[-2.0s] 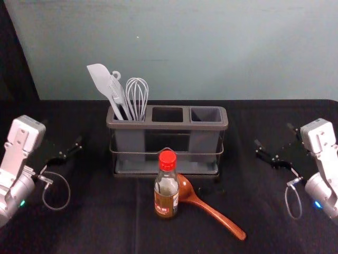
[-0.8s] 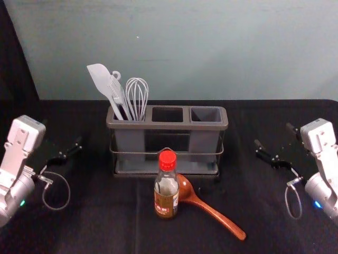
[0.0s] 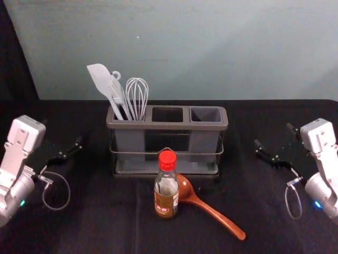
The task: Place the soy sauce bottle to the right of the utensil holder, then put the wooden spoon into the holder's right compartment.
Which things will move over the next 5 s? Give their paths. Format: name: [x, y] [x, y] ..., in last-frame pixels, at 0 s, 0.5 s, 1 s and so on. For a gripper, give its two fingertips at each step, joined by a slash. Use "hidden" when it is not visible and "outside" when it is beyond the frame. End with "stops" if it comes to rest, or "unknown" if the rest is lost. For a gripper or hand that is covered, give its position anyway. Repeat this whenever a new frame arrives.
robot's right gripper: [257, 142]/[286, 126] [260, 140]/[291, 123] [273, 152]/[305, 133] [243, 189]/[266, 157] [202, 195]/[220, 162] [179, 200]/[194, 165] [162, 189]/[179, 155] [152, 181]/[169, 147] [152, 179]/[168, 148] [156, 171]/[164, 154] [157, 169]/[164, 156]

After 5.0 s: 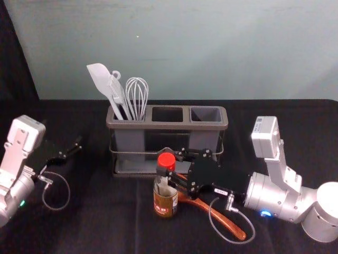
soy sauce bottle with red cap: [166, 187] [186, 174] [253, 165] [273, 153] [260, 138] [249, 133] [243, 132] [238, 131] stops
robot's right gripper: [157, 169]/[164, 156] [179, 153]/[188, 139] [249, 142]/[260, 131] [276, 130]/[288, 121] [257, 111]/[268, 104] [248, 108]/[259, 101] [240, 107]/[250, 101] [235, 107]/[245, 100] [234, 107]/[247, 99] [228, 111]/[253, 96] [237, 103]/[264, 87]

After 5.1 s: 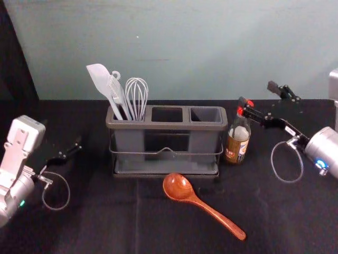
robot's right gripper: [240, 101]/[268, 84] [242, 98]/[270, 74] [205, 146]/[228, 113] [187, 198]/[209, 169] [180, 206]/[201, 179] [177, 212]/[196, 185] [178, 214]/[197, 189] [179, 211]/[199, 188] [174, 208]/[193, 184] [167, 206]/[185, 182] [167, 203]/[186, 179]

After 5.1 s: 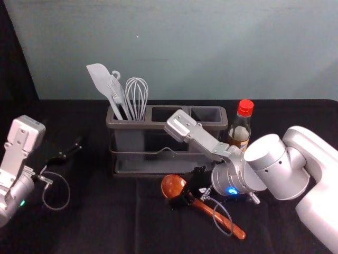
wooden spoon: [199, 204] [199, 204] [199, 204] [197, 202] [196, 198] [194, 188] [187, 160] [184, 128] [188, 92] [192, 67] [195, 67]
robot's right gripper: [167, 203]/[185, 178] [167, 203]/[186, 178] [168, 201]/[184, 180] [168, 201]/[184, 180] [168, 201]/[184, 180] [166, 188]/[182, 163] [165, 158]/[183, 129] [166, 129]/[188, 100] [173, 76]/[199, 46] [176, 50]/[201, 24] [175, 54]/[197, 31]

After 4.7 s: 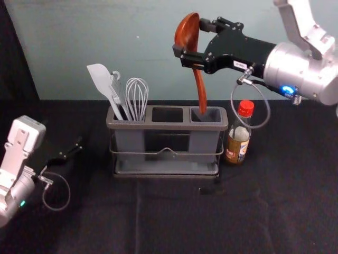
wooden spoon: [193, 58] [196, 74] [197, 88] [197, 100] [198, 112] [198, 115] stops
robot's right gripper: [175, 49]/[198, 24] [176, 62]/[198, 40] [190, 77]/[212, 55] [206, 85]/[229, 63] [209, 91]/[232, 71] [203, 99]/[225, 79] [197, 112]/[218, 93] [196, 114]/[221, 91] [196, 113]/[222, 89] [208, 111]/[239, 84] [236, 116]/[276, 96]

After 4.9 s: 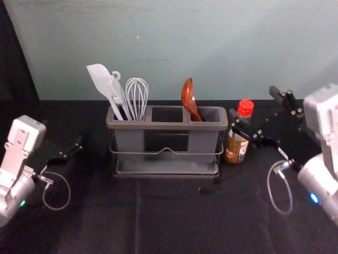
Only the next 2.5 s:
robot's right gripper: [232, 112]/[270, 89] [231, 149]/[269, 133] [231, 155]/[269, 141] stops

